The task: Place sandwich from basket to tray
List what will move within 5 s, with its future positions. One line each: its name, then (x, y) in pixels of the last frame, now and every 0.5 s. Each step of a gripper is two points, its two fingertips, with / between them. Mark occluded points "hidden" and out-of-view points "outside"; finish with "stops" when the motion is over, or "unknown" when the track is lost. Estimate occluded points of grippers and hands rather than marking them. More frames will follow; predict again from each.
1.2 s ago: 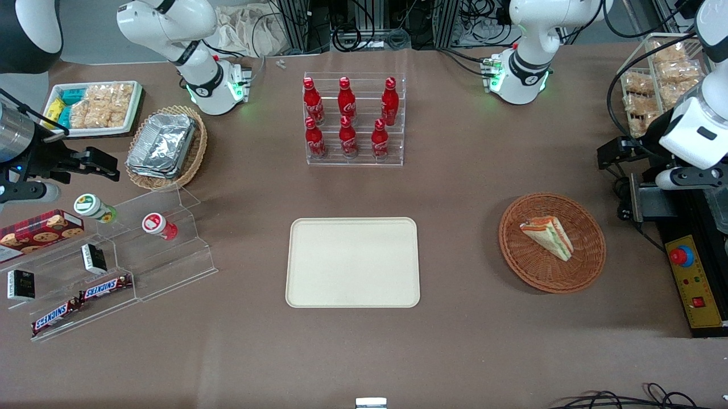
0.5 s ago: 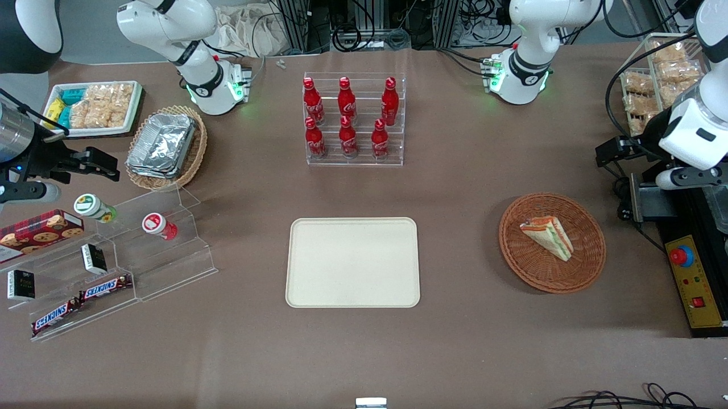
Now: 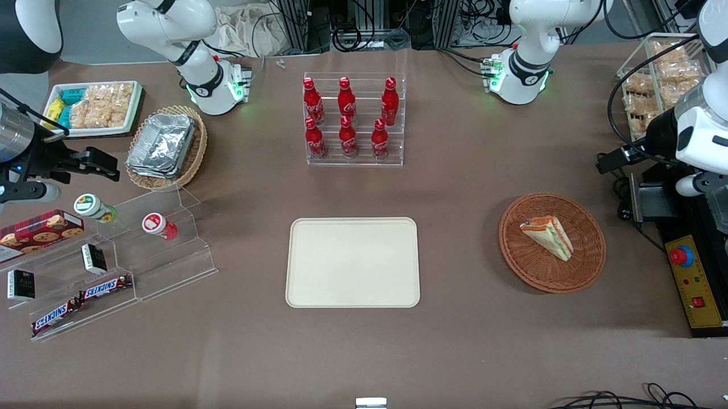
wrapped triangular sandwich: (549, 236) (549, 236) (549, 236) (549, 236) (549, 236) (549, 236) (551, 236) (556, 229) (548, 210) (485, 211) (434, 234)
gripper: (604, 177)/(643, 161) (594, 196)/(625, 171) (574, 219)/(596, 192) (556, 236)/(574, 210) (549, 241)/(565, 217) (546, 247)/(561, 223) (547, 246)/(556, 231) (561, 235)/(567, 226) (547, 211)/(553, 206) (474, 204)/(482, 202) (425, 223)/(433, 222)

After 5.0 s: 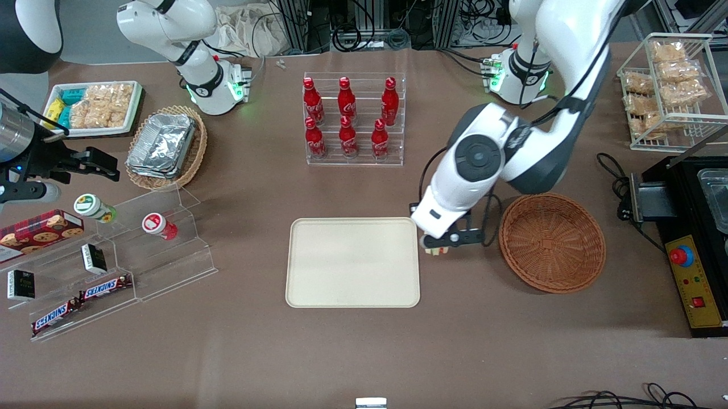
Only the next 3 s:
wrapped triangular sandwich: (436, 233) (414, 245) hidden hidden hidden hidden (404, 251)
gripper: (428, 221)/(436, 221) (408, 237)/(415, 237) (403, 244)/(409, 244) (394, 248)/(415, 248) (389, 258)/(422, 253) (442, 270)/(477, 259) (492, 261)/(528, 248)

